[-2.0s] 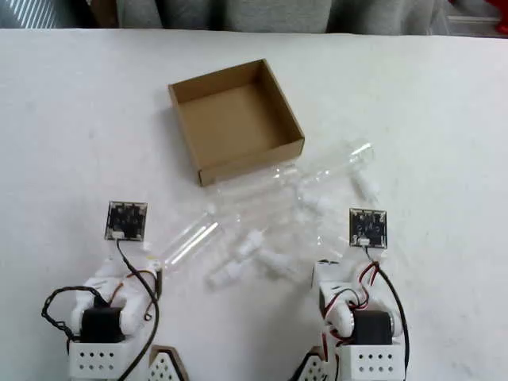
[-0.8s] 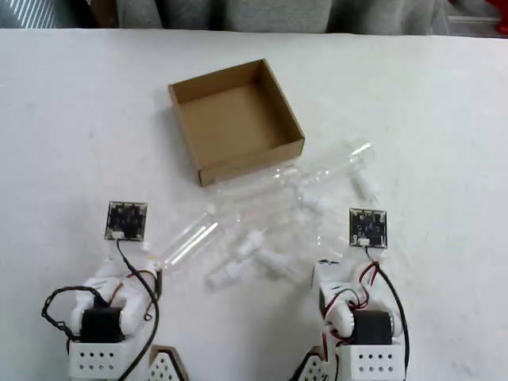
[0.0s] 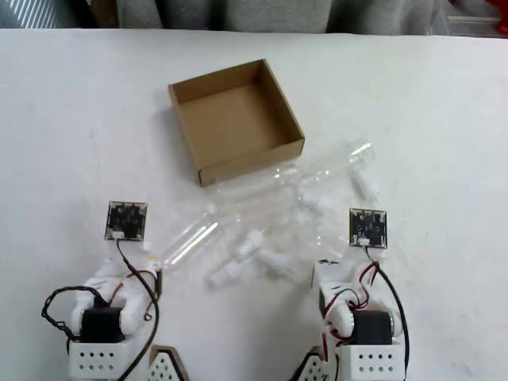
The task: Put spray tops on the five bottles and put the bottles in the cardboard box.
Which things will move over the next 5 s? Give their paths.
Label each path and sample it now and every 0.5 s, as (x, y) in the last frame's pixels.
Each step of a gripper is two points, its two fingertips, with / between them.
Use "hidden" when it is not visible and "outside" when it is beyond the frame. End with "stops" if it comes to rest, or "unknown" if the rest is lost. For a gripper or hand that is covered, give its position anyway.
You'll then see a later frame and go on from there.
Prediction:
clear plastic bottle: (188, 242) (188, 242) (188, 242) (188, 242) (188, 242) (188, 242) (188, 242) (187, 241) (178, 228) (171, 223) (168, 223)
left gripper: (144, 248)/(137, 246) (144, 232)/(137, 231) (142, 222)/(135, 222) (141, 211)/(135, 210) (171, 226)/(162, 223) (204, 252)/(195, 246) (208, 257)/(197, 249) (189, 256)/(178, 249) (165, 245)/(153, 241) (147, 235)/(134, 233) (141, 230)/(128, 230)
right gripper: (343, 256)/(351, 256) (343, 256)/(351, 256) (343, 256)/(351, 256) (343, 256)/(351, 256) (343, 256)/(351, 256) (343, 256)/(351, 256) (341, 256)/(351, 256) (333, 257)/(350, 254) (355, 236)/(370, 237) (365, 203)/(375, 205) (324, 175)/(337, 172)

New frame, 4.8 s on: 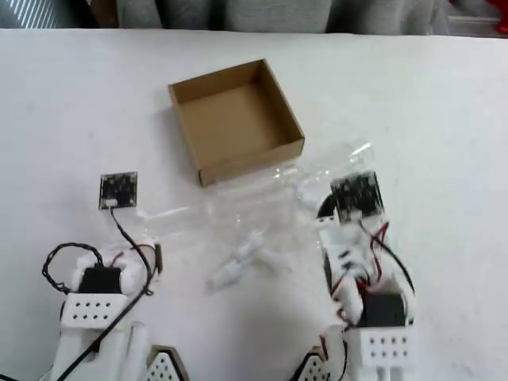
cardboard box: (236, 122) (236, 122) (236, 122) (237, 122) (258, 122) (271, 127) (278, 132) (273, 135) (267, 145) (261, 156) (263, 162)
clear plastic bottle: (168, 222) (168, 224) (168, 225) (168, 225) (168, 225) (168, 225) (168, 225) (168, 226) (166, 229) (163, 232) (162, 233)
clear plastic bottle: (257, 185) (257, 185) (257, 185) (257, 185) (258, 189) (258, 192) (257, 196) (256, 202) (256, 215) (257, 229) (258, 237)
clear plastic bottle: (264, 212) (264, 212) (264, 212) (264, 212) (263, 214) (260, 217) (257, 220) (255, 227) (257, 241) (260, 258) (261, 268)
clear plastic bottle: (337, 164) (337, 164) (337, 164) (337, 164) hidden hidden (346, 180) stops
clear plastic bottle: (349, 249) (349, 252) (349, 252) (349, 252) hidden hidden hidden hidden hidden hidden (346, 260)
white spray top: (228, 273) (228, 273) (228, 273) (228, 273) (228, 274) (227, 276) (227, 278) (226, 282) (228, 308) (230, 339) (232, 357)
white spray top: (250, 244) (250, 244) (250, 244) (250, 244) (250, 246) (249, 248) (247, 250) (246, 256) (256, 273) (267, 292) (275, 303)
white spray top: (276, 262) (276, 262) (276, 262) (276, 262) (276, 262) (276, 263) (276, 265) (276, 268) (281, 290) (287, 316) (291, 332)
white spray top: (317, 204) (317, 204) (317, 204) hidden (316, 206) (315, 210) (314, 214) (314, 215) (315, 216) stops
white spray top: hidden hidden hidden (367, 188) (367, 188) (370, 190) (373, 191) (373, 191) hidden hidden (380, 195)
right gripper: (330, 195)/(340, 192) (316, 146)/(332, 141) (290, 120)/(311, 113) (282, 120)/(299, 114) (306, 128)/(317, 126) (319, 146)/(327, 146) (325, 163)/(333, 164) (321, 168)/(329, 166) (320, 170)/(329, 167) (320, 171)/(329, 168) (327, 171)/(335, 169)

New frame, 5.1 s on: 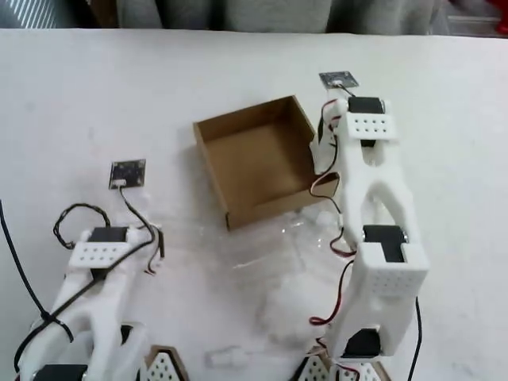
cardboard box: (266, 162) (264, 163) (270, 152) (267, 148) stops
clear plastic bottle: (162, 233) (162, 233) (162, 233) (162, 233) (162, 233) (162, 234) (160, 235) (148, 230) (98, 232) (86, 234) (86, 234)
left gripper: (143, 225)/(130, 227) (143, 225)/(130, 227) (143, 225)/(130, 227) (143, 225)/(130, 227) (142, 225)/(129, 227) (134, 224)/(121, 227) (116, 222)/(105, 228) (89, 222)/(79, 230) (45, 225)/(37, 235) (36, 224)/(28, 235) (36, 224)/(28, 234)
right gripper: (330, 171)/(338, 169) (329, 181)/(337, 181) (327, 179)/(337, 181) (317, 180)/(331, 184) (314, 180)/(331, 185) (304, 211)/(318, 208) (265, 283)/(271, 268) (233, 338)/(234, 321) (223, 362)/(223, 341) (222, 365)/(222, 343) (216, 360)/(212, 335)

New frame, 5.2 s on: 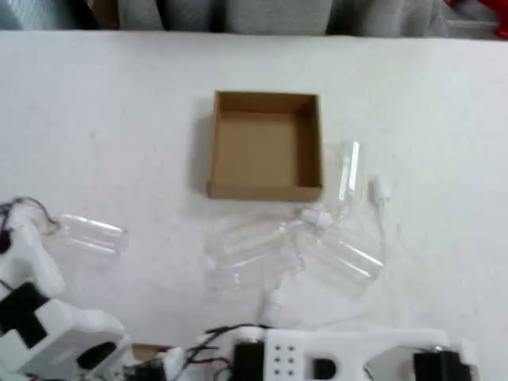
clear plastic bottle: (86, 234) (86, 234) (86, 234) (91, 232) (97, 231) (106, 233) (108, 234) (112, 226) (111, 219) (106, 212) (100, 205)
left gripper: (36, 224)/(28, 234) (36, 224)/(28, 234) (36, 224)/(28, 234) (45, 219)/(34, 232) (55, 215)/(40, 231) (69, 214)/(48, 237) (79, 221)/(52, 243) (73, 205)/(48, 239) (76, 187)/(35, 229) (78, 176)/(25, 223) (79, 164)/(16, 218)
right gripper: (213, 357)/(206, 332) (213, 352)/(208, 333) (213, 346)/(211, 335) (245, 294)/(249, 285) (275, 250)/(282, 244) (293, 243)/(302, 238) (293, 246)/(302, 241) (296, 243)/(305, 238) stops

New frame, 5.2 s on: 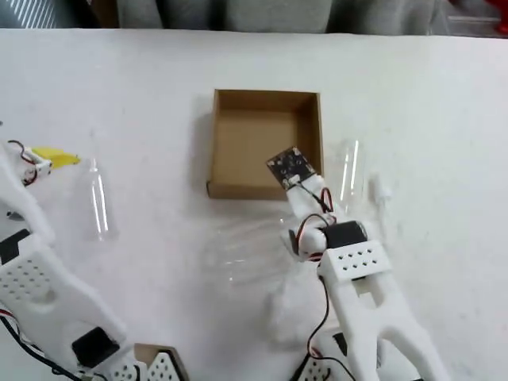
clear plastic bottle: (98, 202) (112, 204) (117, 212) (120, 216) (131, 212) (141, 212) (143, 213) (143, 213) (143, 213) (142, 211) (136, 204)
left gripper: (80, 160)/(12, 216) (130, 165)/(71, 210) (153, 188)/(90, 211) (168, 193)/(98, 211) (173, 172)/(112, 209) (172, 167)/(122, 211) (174, 169)/(123, 212) (174, 168)/(123, 211) (171, 166)/(121, 209) (165, 164)/(117, 209) (145, 159)/(104, 210)
right gripper: (296, 242)/(305, 237) (304, 238)/(313, 234) (316, 236)/(326, 232) (345, 233)/(354, 232) (389, 230)/(398, 231) (422, 228)/(432, 232) (451, 232)/(461, 238) (445, 230)/(458, 237) (411, 210)/(424, 214) (343, 205)/(355, 205) (226, 196)/(235, 194)

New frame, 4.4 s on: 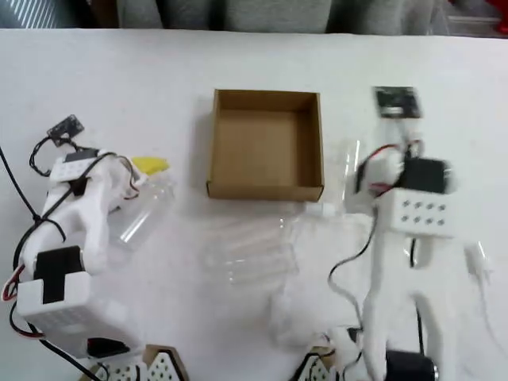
clear plastic bottle: (143, 213) (137, 206) (134, 202) stops
left gripper: (169, 165)/(119, 209) (149, 160)/(107, 210) (137, 156)/(99, 210) (137, 153)/(98, 208) (136, 151)/(97, 206) (111, 137)/(72, 197) (50, 111)/(21, 179) (35, 107)/(13, 169) (93, 131)/(46, 173) (152, 156)/(79, 178) (156, 173)/(93, 184)
right gripper: (366, 206)/(379, 207) (249, 198)/(259, 196) (171, 195)/(179, 192) (151, 201)/(158, 197) (131, 206)/(137, 203) (119, 210)/(125, 206) (117, 209)/(123, 206) (135, 200)/(141, 197) (187, 178)/(194, 175) (240, 156)/(247, 153) (273, 172)/(280, 170)

